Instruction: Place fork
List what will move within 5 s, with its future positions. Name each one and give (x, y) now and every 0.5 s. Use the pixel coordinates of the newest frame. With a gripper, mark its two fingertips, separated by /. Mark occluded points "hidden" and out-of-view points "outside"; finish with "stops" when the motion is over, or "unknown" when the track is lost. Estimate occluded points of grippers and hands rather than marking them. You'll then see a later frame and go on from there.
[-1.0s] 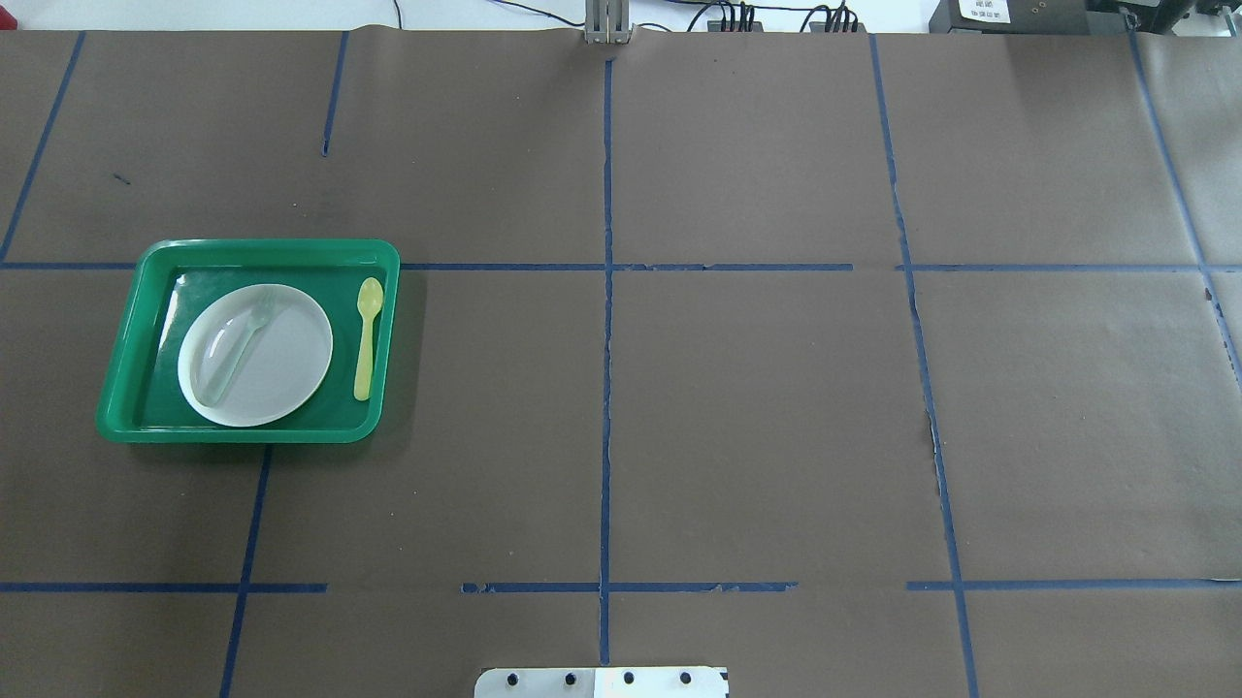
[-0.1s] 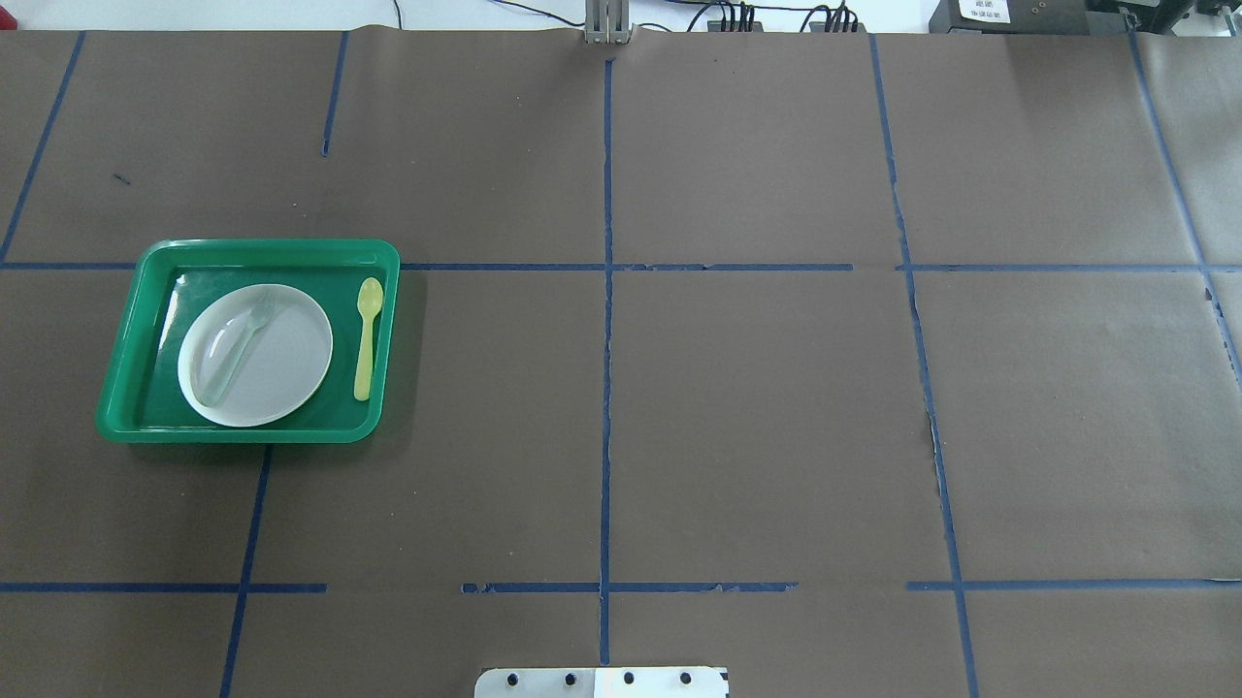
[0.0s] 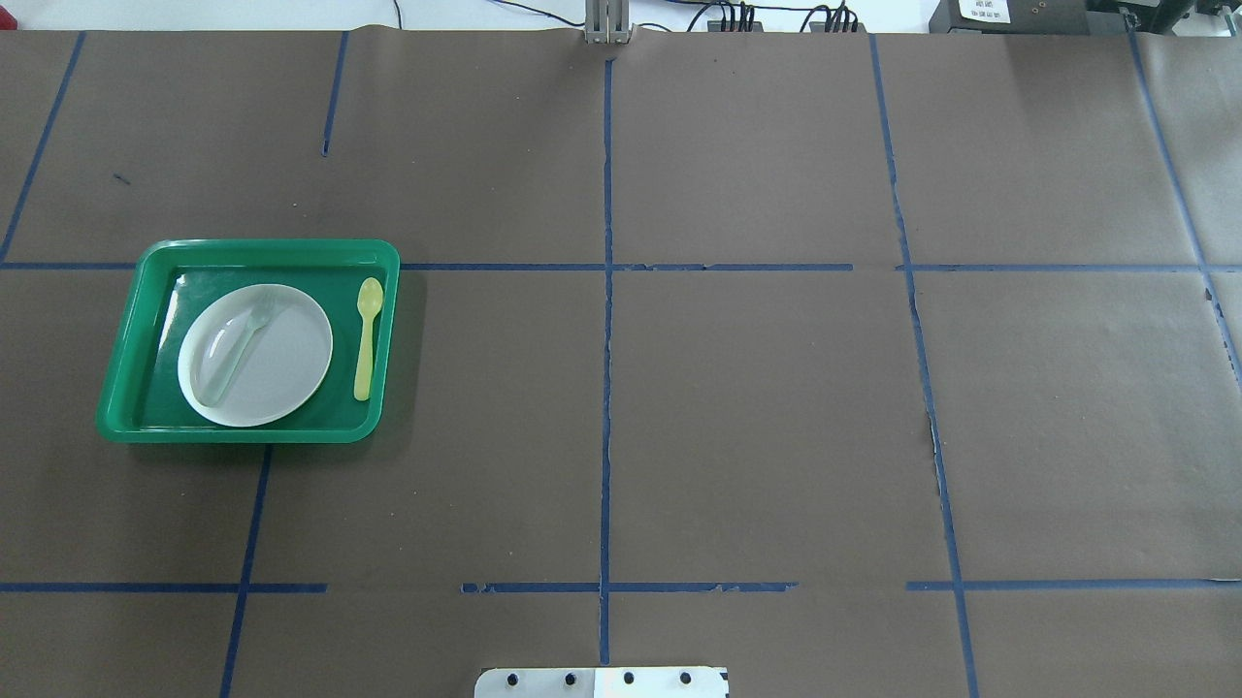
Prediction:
robot's left gripper: outside outside outside/(68, 273) (117, 303)/(178, 327) (159, 333)/(218, 356) (180, 343)/(238, 366) (189, 353)/(242, 375) (195, 358)/(243, 379) (201, 360)/(245, 379) (217, 368)/(234, 375) (218, 370)/(233, 376)

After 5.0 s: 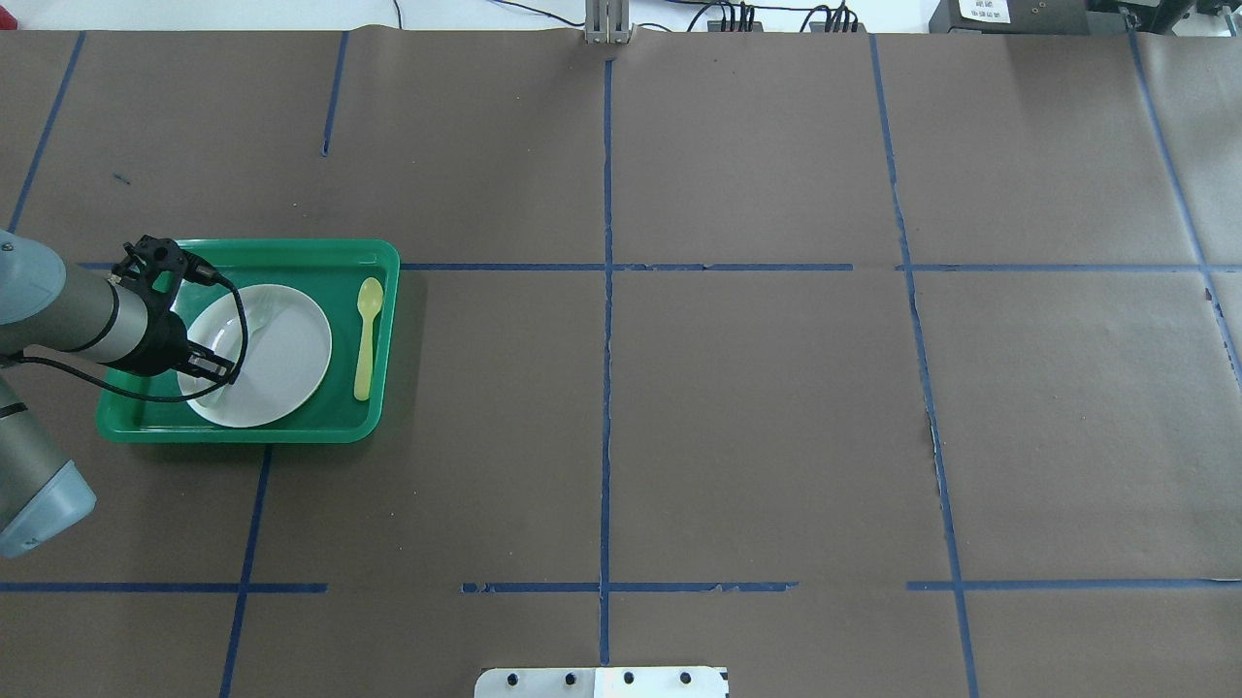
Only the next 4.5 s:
pale green translucent fork: (241, 349) (237, 338) (196, 322) (189, 330) (182, 338) stops
robot's left gripper: (218, 370)/(233, 376) (220, 361)/(234, 367) (177, 352)/(194, 354) (132, 363)/(150, 363) (129, 360)/(161, 360) (80, 334)/(154, 335) outside/(9, 293) outside outside outside

